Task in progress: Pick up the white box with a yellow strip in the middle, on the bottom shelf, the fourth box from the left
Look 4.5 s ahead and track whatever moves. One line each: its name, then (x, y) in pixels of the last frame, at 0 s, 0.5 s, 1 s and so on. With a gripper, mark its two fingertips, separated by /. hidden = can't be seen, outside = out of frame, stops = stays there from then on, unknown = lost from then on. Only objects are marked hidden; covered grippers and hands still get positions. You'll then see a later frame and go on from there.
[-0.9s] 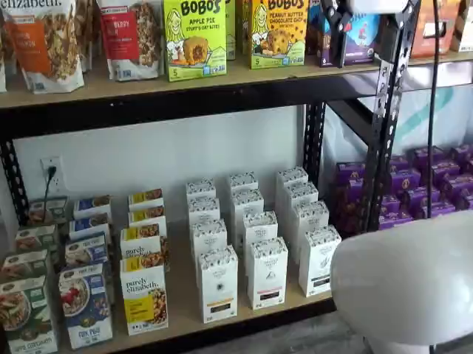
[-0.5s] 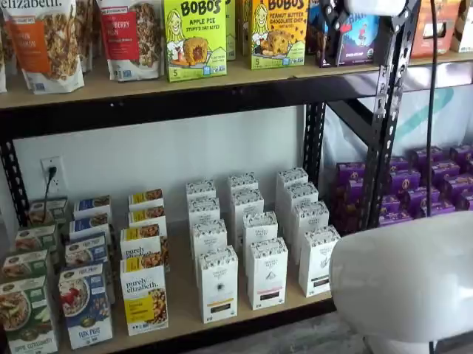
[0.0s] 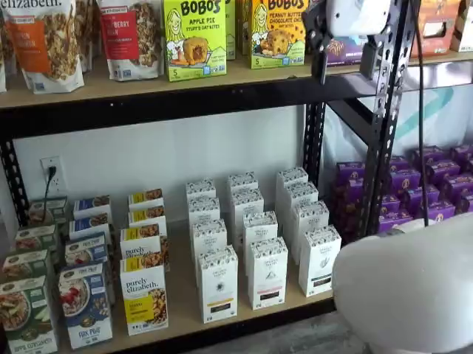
gripper: (319, 79)/(363, 75) (301, 111)/(342, 105) (288, 143)/(327, 137) (266, 171)/(303, 165) (253, 192)/(288, 187) (233, 218)/(267, 211) (224, 231)/(257, 224) (220, 239)/(252, 233) (214, 244)/(244, 239) (211, 244)/(239, 238)

